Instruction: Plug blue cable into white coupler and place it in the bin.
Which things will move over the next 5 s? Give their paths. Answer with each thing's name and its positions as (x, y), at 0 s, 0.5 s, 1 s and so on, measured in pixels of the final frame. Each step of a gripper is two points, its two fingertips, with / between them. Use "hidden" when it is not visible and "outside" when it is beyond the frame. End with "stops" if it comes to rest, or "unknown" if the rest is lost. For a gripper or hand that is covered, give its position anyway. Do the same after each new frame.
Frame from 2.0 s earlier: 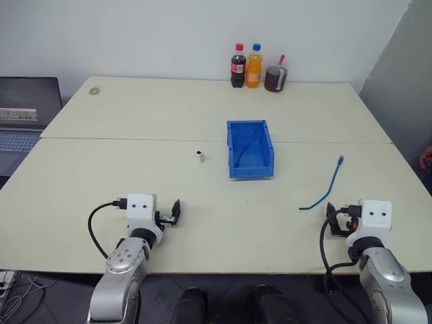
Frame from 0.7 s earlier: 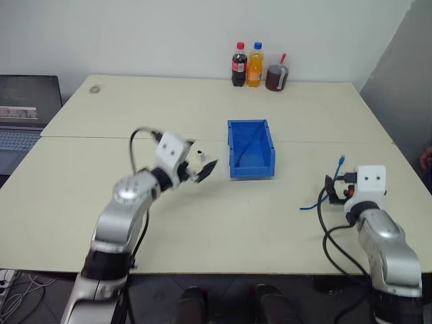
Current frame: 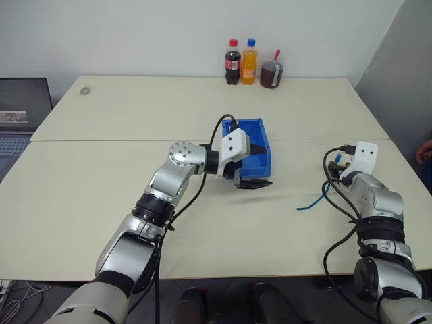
blue ethernet cable: (329, 189) (337, 188) (358, 208) (267, 215) (265, 213) (265, 212) (265, 212) (265, 208) (275, 193) (320, 187) (319, 187)
left gripper: (268, 151)/(273, 182) (266, 150)/(270, 181) (205, 179)/(213, 207) (166, 239)/(192, 258) (171, 216)/(195, 235) (194, 186)/(205, 210) (219, 190)/(216, 212) (211, 200)/(210, 208) (225, 200)/(225, 205) (249, 205)/(252, 209) (248, 209)/(252, 213)
right gripper: (329, 164)/(346, 166) (333, 164)/(340, 164) (330, 181)/(328, 184) (232, 202)/(230, 206) (238, 196)/(235, 212) (262, 190)/(252, 217) (282, 193)/(265, 216) (285, 194)/(267, 217) (277, 195)/(263, 217) (257, 207)/(250, 220) (255, 202)/(249, 209)

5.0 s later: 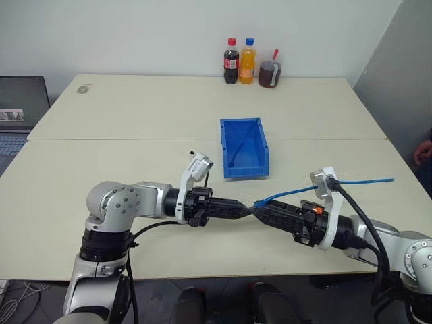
blue ethernet cable: (319, 187) (323, 185) (331, 176) (334, 174) (339, 174) (341, 177) (340, 174) (322, 169) (299, 172) (285, 174) (278, 173)
white coupler: (198, 157) (198, 157) (198, 157) (198, 157) (198, 157) (200, 157) (200, 167) (207, 197) (220, 210) (227, 217) (228, 217)
left gripper: (248, 209)/(252, 213) (250, 209)/(253, 213) (232, 190)/(241, 198) (210, 169)/(224, 181) (191, 152)/(211, 166) (197, 155)/(210, 164) (200, 167)/(207, 173) (207, 196)/(212, 204) (220, 208)/(224, 217) (227, 215)/(232, 225) (228, 215)/(232, 225)
right gripper: (255, 202)/(249, 209) (255, 201)/(253, 205) (258, 197)/(256, 200) (262, 193)/(260, 196) (268, 190)/(266, 193) (269, 192)/(267, 195) (267, 190)/(265, 193) (254, 193)/(252, 197) (240, 201)/(238, 207) (232, 206)/(230, 213) (227, 208)/(226, 214)

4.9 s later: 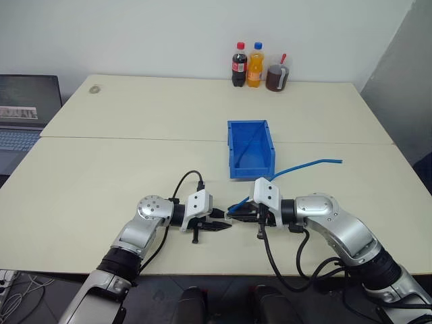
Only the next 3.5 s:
blue ethernet cable: (279, 174) (271, 171) (272, 169) (265, 168) (261, 167) (282, 157) (291, 124) (282, 108)
white coupler: (228, 217) (227, 217) (229, 218) (228, 218) (228, 218) (237, 211) (245, 175) (246, 155)
left gripper: (228, 215)/(232, 225) (227, 216)/(232, 225) (228, 216)/(233, 226) (228, 216)/(233, 226) (227, 216)/(232, 226) (223, 199)/(230, 220) (211, 178)/(229, 200) (206, 175)/(229, 192)
right gripper: (227, 208)/(227, 214) (223, 208)/(223, 215) (228, 208)/(227, 214) (227, 208)/(226, 214) (226, 209)/(225, 215) (239, 198)/(238, 204) (247, 156)/(246, 160) (244, 134)/(242, 138)

